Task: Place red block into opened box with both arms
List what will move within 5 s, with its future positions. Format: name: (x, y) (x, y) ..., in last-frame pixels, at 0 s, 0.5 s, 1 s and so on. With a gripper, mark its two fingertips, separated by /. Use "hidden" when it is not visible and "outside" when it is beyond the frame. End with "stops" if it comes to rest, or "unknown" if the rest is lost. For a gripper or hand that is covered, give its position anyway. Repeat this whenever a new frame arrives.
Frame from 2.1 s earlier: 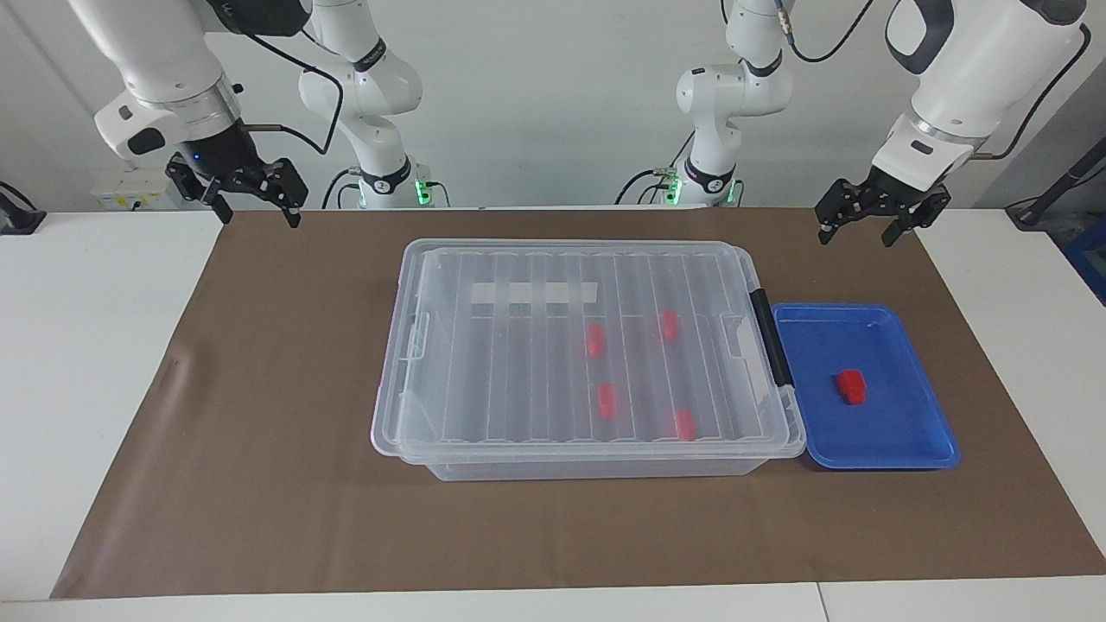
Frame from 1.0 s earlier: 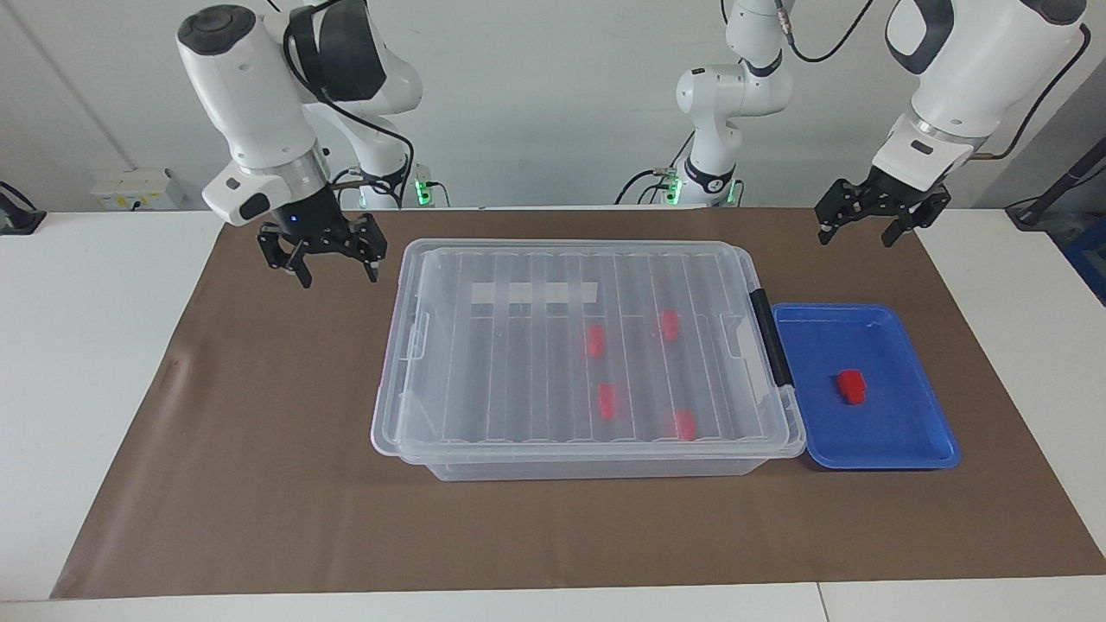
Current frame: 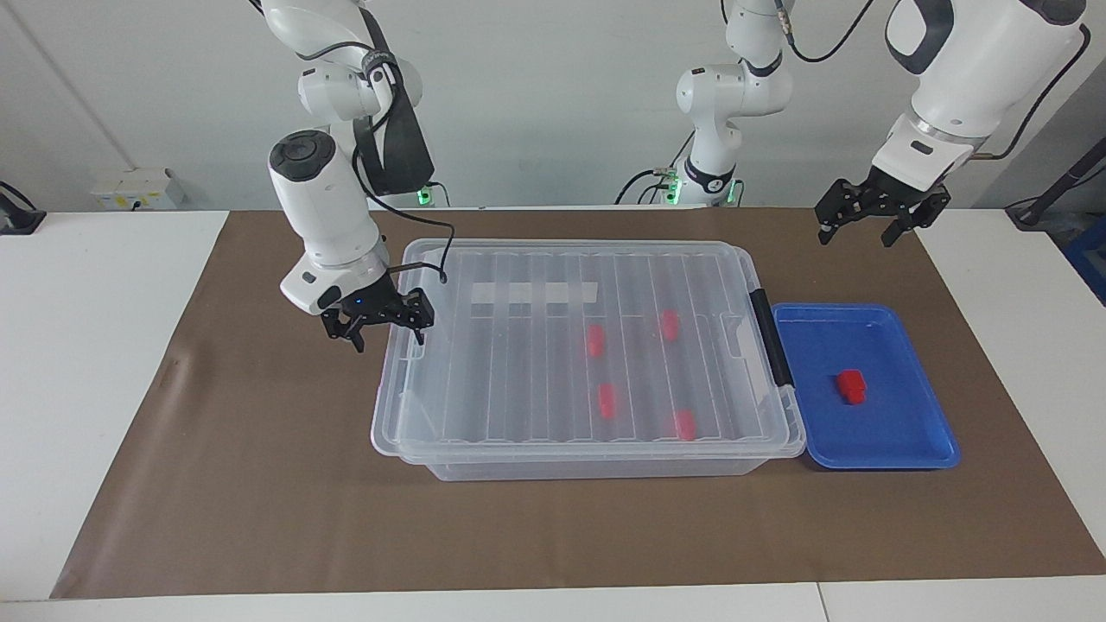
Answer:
clear plastic box lid: (577, 342) (571, 342) (545, 344) (521, 344) (513, 344) (497, 342) (483, 342) (474, 342) (461, 342) (455, 342) (450, 342)
robot's left gripper: (827, 239)/(886, 241) (827, 239)/(886, 241) (827, 239)/(886, 240) (827, 239)/(886, 240) (827, 239)/(886, 240) (827, 239)/(886, 240) (827, 239)/(886, 240) (828, 239)/(886, 241) (828, 239)/(886, 241) (828, 239)/(886, 241) (843, 259)/(902, 259)
robot's right gripper: (363, 348)/(418, 342) (339, 351)/(397, 346) (308, 348)/(367, 346) (282, 340)/(341, 341) (274, 340)/(334, 341) (259, 338)/(319, 341) (242, 338)/(303, 340) (236, 338)/(297, 339) (220, 336)/(282, 339) (215, 335)/(277, 339) (208, 333)/(270, 337)

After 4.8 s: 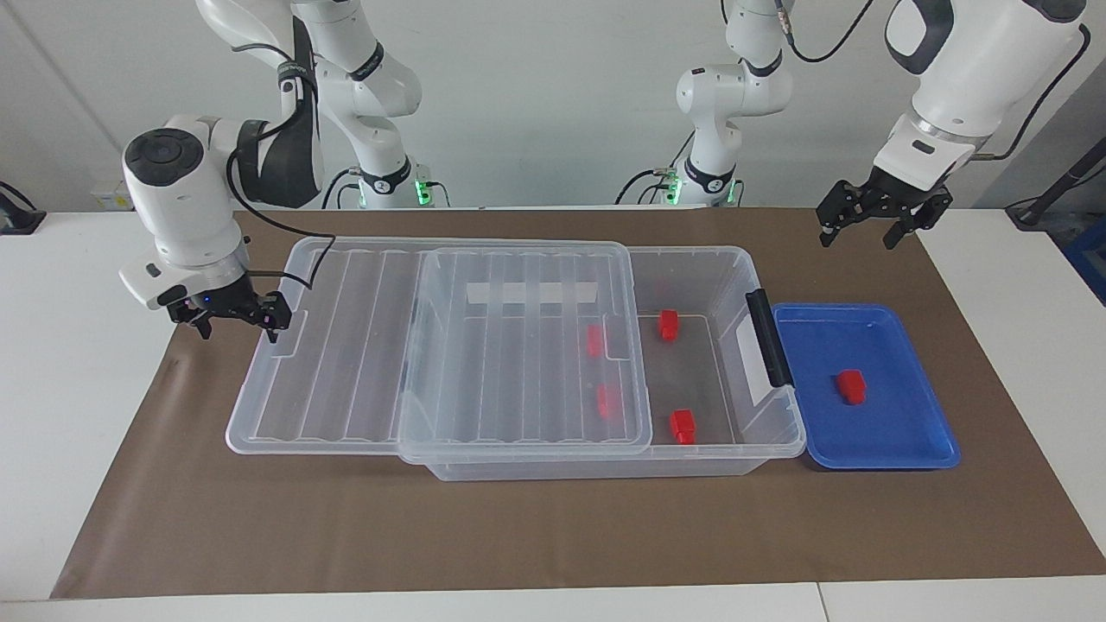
red block: (850, 385) (850, 385) (850, 385) (850, 385) (850, 385) (852, 385) (884, 368) (828, 335) (754, 320) (717, 348) (705, 366)
robot's left gripper: (829, 241)/(888, 243) (869, 278)/(928, 276) (857, 338)/(909, 334) (846, 367)/(891, 363) (828, 381)/(862, 377) (838, 382)/(854, 380) (868, 363)/(884, 360) (839, 320)/(855, 314) (736, 314)/(753, 307) (701, 344)/(717, 339) (691, 362)/(707, 357)
robot's right gripper: (209, 334)/(271, 338) (207, 331)/(269, 336) (224, 284)/(285, 292) (219, 223)/(281, 232) (221, 223)/(284, 232) (225, 223)/(288, 232) (227, 223)/(289, 232) (239, 221)/(299, 228) stops

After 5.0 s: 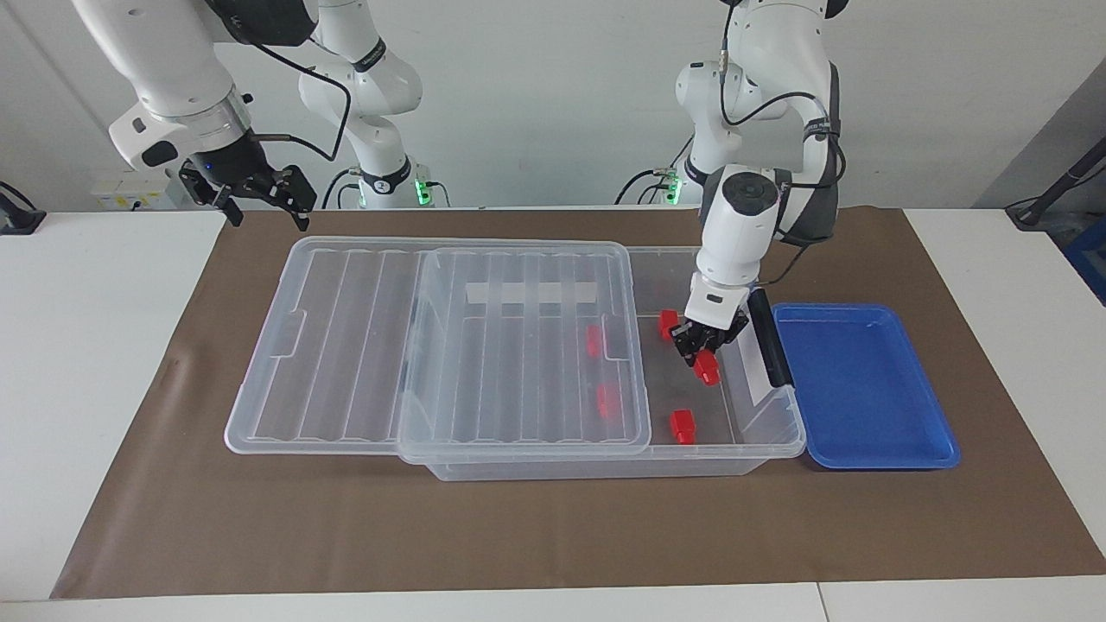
red block: (705, 366) (683, 380) stops
robot's left gripper: (690, 363)/(706, 358) (670, 376)/(685, 372) (663, 378)/(694, 369) (666, 371)/(709, 356) (691, 340)/(735, 322) (759, 303)/(809, 285) (831, 266)/(888, 254) (860, 249)/(919, 245) (853, 252)/(910, 251) stops
robot's right gripper: (241, 221)/(302, 226) (240, 221)/(302, 227) (240, 221)/(302, 227) (240, 221)/(302, 227) (240, 221)/(302, 227) (239, 222)/(301, 228) (234, 228)/(296, 233) (219, 244)/(261, 244) (207, 290)/(208, 290) (228, 346)/(228, 346) (258, 354)/(258, 354)

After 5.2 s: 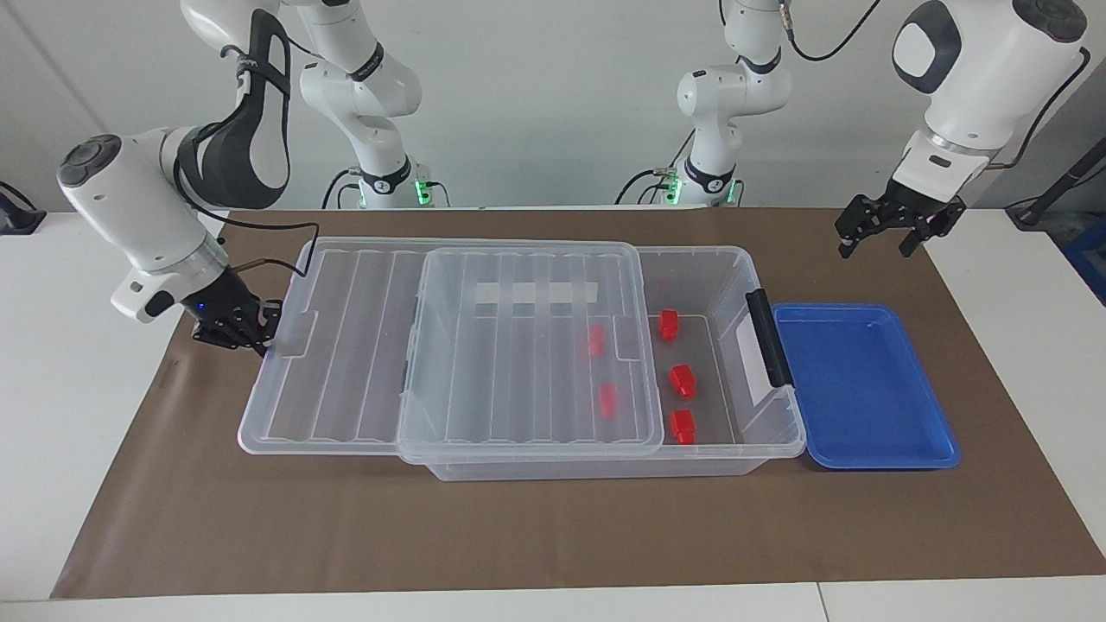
clear plastic box lid: (461, 342) (495, 342) (536, 342) (566, 342) (582, 342) stops
robot's right gripper: (270, 355)/(270, 355) (304, 355)/(305, 355) (345, 356)/(345, 356) (376, 356)/(377, 356) (392, 356)/(393, 356) (393, 356)/(393, 356) (393, 356)/(393, 356) (396, 355)/(397, 355) (334, 350)/(356, 347) (245, 266)/(309, 265) (220, 223)/(284, 228)

